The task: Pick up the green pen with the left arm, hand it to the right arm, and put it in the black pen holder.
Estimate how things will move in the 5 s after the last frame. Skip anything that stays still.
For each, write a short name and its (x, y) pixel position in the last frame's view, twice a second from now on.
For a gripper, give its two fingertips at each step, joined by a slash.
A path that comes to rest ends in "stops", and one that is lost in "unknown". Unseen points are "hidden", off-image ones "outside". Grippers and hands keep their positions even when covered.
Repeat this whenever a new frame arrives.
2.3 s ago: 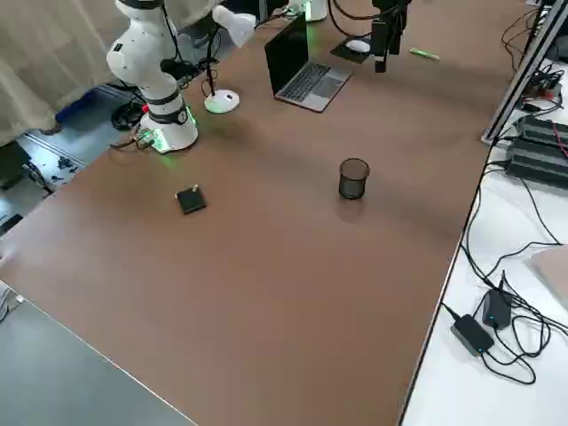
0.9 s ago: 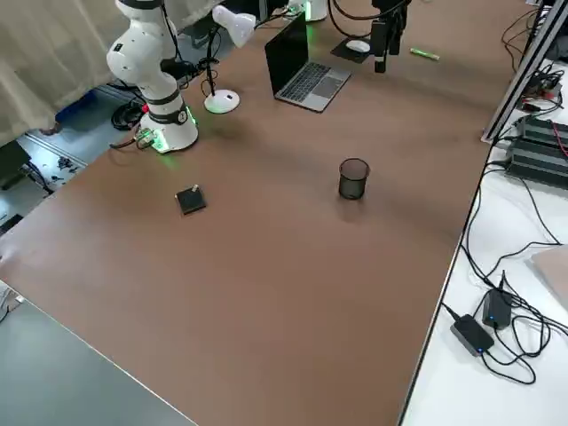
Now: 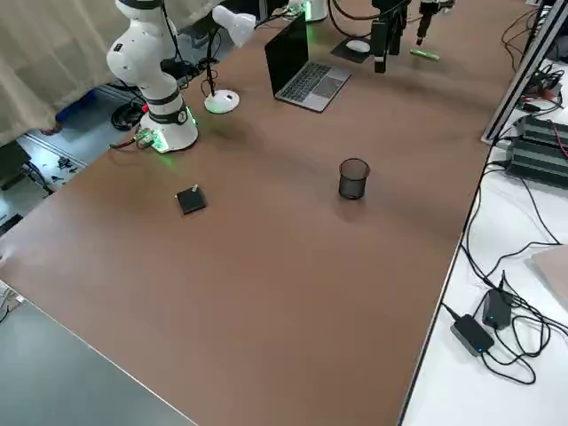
green pen: (424, 54) (425, 54) (425, 54) (426, 54) (443, 35) (460, 15) hidden hidden hidden hidden hidden
left gripper: (380, 72)/(394, 54) (380, 72)/(394, 54) (380, 72)/(394, 54) (380, 72)/(394, 54) (380, 72)/(394, 54) (380, 72)/(394, 54) (379, 73)/(394, 55) (379, 73)/(394, 56) (381, 73)/(396, 55) (383, 68)/(396, 51) (383, 48)/(391, 33)
right gripper: (418, 45)/(423, 36) (417, 48)/(421, 41) (415, 51)/(419, 45) (414, 53)/(416, 49) (430, 33)/(434, 29) (447, 14)/(451, 10) outside outside outside outside outside

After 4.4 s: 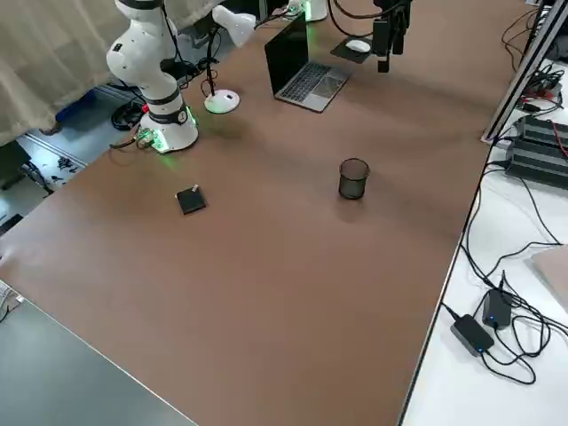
left gripper: (383, 72)/(398, 54) (383, 52)/(392, 36) (383, 32)/(386, 19) (382, 12)/(381, 1) outside outside outside outside outside outside outside

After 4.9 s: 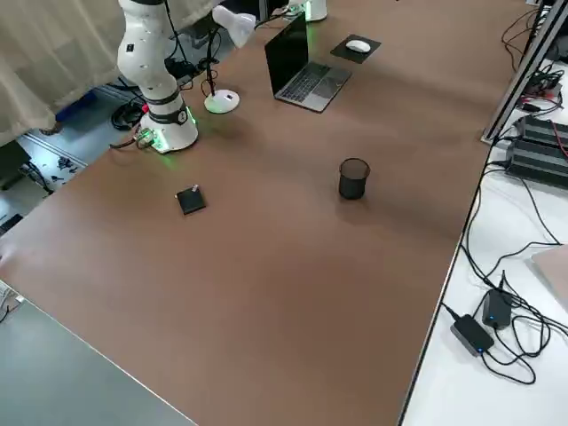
green pen: hidden hidden hidden hidden hidden (379, 89) (377, 108) (375, 132) (373, 153) (367, 161) (362, 170)
left gripper: outside outside outside (397, 19)/(398, 14) (394, 52)/(394, 46) (391, 85)/(390, 78) (389, 109)/(388, 102) (387, 131)/(386, 125) (385, 151)/(383, 144) (380, 158)/(378, 153) (375, 166)/(373, 161)

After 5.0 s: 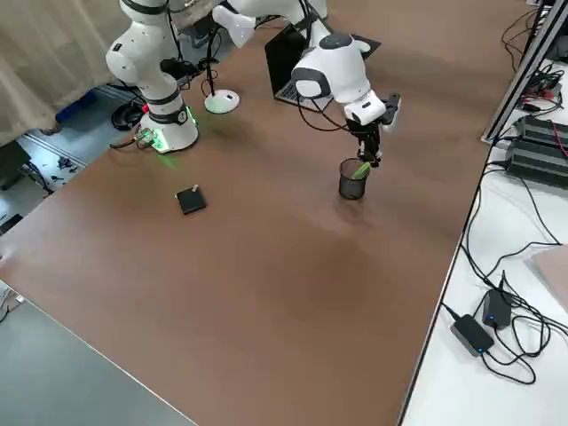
green pen: (362, 170) (359, 173) (355, 177) stops
left gripper: (375, 166)/(373, 161) (381, 154)/(378, 147) (387, 141)/(383, 134) (379, 122)/(380, 110) (352, 94)/(364, 71) (338, 83)/(354, 60) (335, 82)/(352, 60) stops

